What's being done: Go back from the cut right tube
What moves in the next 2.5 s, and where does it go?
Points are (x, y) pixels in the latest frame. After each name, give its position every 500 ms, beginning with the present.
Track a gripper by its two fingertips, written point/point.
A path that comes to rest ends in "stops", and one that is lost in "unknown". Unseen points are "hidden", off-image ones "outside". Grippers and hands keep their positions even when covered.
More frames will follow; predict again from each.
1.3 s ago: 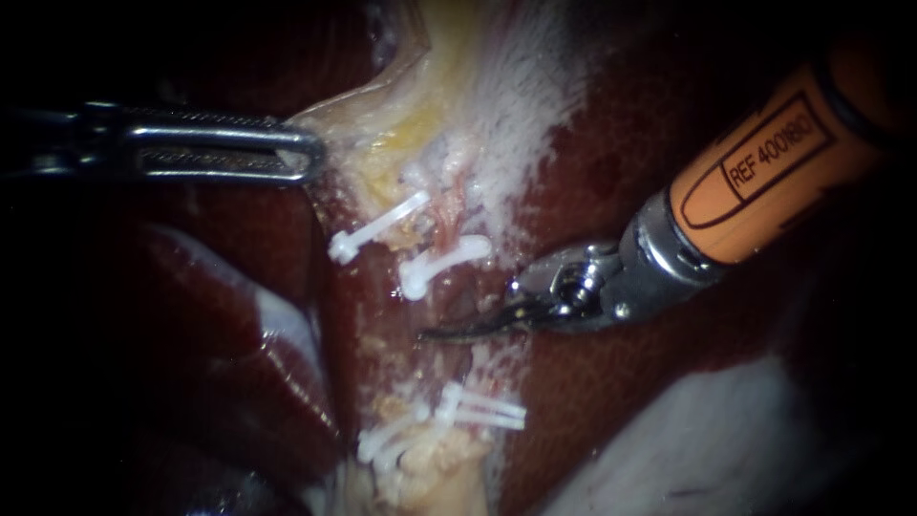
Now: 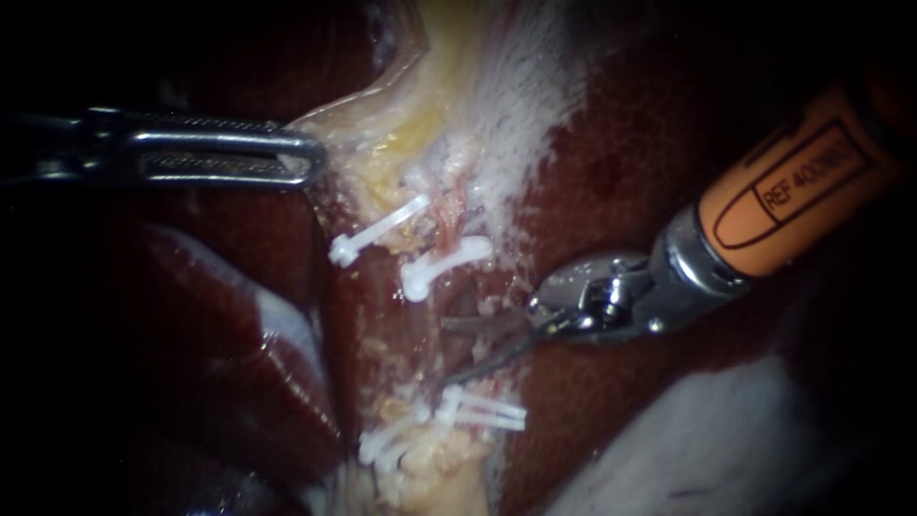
gallbladder with clipped tubes: (424, 129) (422, 130) (420, 132) (426, 137) (434, 143) (438, 146)
left gripper: (318, 143)/(318, 168) (312, 145)/(312, 170) (309, 145)/(309, 171) (332, 169)/(332, 193) (363, 199)/(363, 221) (381, 216)/(381, 238)
right gripper: (441, 322)/(437, 384) (516, 313)/(531, 381) (557, 269)/(575, 348) (566, 260)/(584, 341) stops

